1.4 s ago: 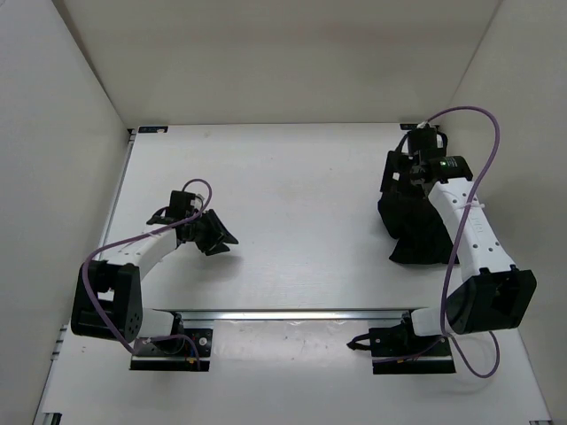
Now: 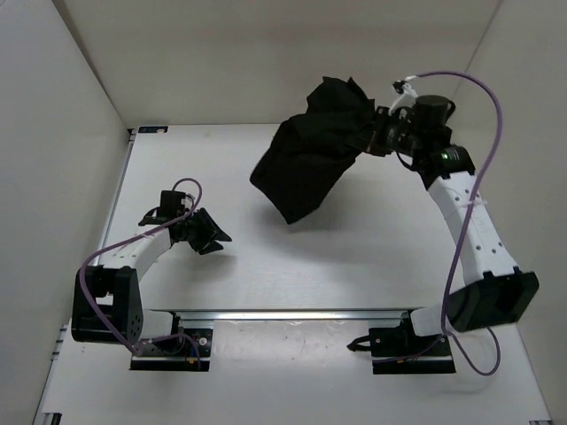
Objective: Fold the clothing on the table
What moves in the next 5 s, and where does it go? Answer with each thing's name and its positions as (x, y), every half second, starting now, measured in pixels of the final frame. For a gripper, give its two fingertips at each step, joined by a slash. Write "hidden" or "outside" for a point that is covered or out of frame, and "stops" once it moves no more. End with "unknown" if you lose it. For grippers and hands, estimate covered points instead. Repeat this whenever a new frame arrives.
black pleated skirt: (312, 149) (318, 217) (319, 223) (321, 222) (322, 222) (315, 206) (299, 178) (298, 215) (298, 221) (297, 225) (298, 234)
left gripper: (232, 240)/(223, 248) (248, 228)/(238, 235) (264, 249)/(259, 259) (274, 255)/(268, 264) (275, 256)/(270, 262) (263, 229)/(259, 233) (238, 175)/(236, 179) (242, 247)/(236, 255) (247, 263)/(240, 272) (244, 266)/(240, 271) (242, 271)/(240, 273)
right gripper: (360, 140)/(361, 144) (377, 209)/(386, 230) (361, 233)/(371, 245) (343, 244)/(352, 252) (347, 250)/(353, 256) (356, 226)/(360, 231) (367, 175)/(370, 179) (363, 243)/(372, 254) (358, 263)/(364, 273) (357, 266)/(361, 273) (358, 273)/(361, 276)

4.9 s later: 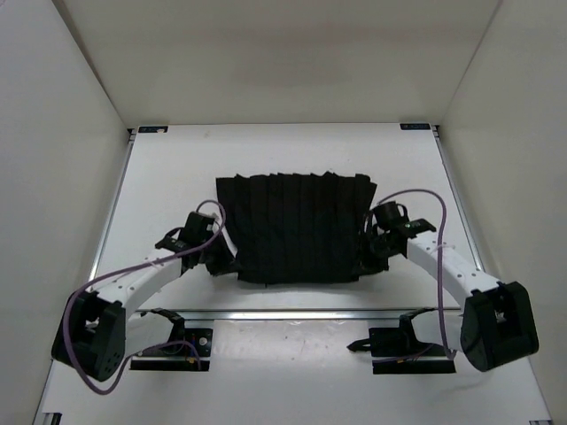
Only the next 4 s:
black pleated skirt: (297, 228) (303, 225) (305, 203) (304, 202) (307, 202) (304, 204) (287, 209) stops
left gripper: (242, 267)/(239, 270) (243, 234)/(241, 238) (242, 189)/(235, 198) (244, 199)/(232, 214) (258, 213)/(250, 224) (268, 225)/(264, 231) (260, 226)/(255, 233) (256, 231)/(251, 239) (258, 234)/(253, 244)
right gripper: (356, 268)/(359, 272) (357, 234)/(365, 239) (363, 189)/(373, 205) (375, 197)/(378, 224) (360, 183)/(363, 197) (327, 177)/(331, 180) (268, 204)/(274, 206) (270, 202)/(281, 206) (280, 188)/(296, 192)

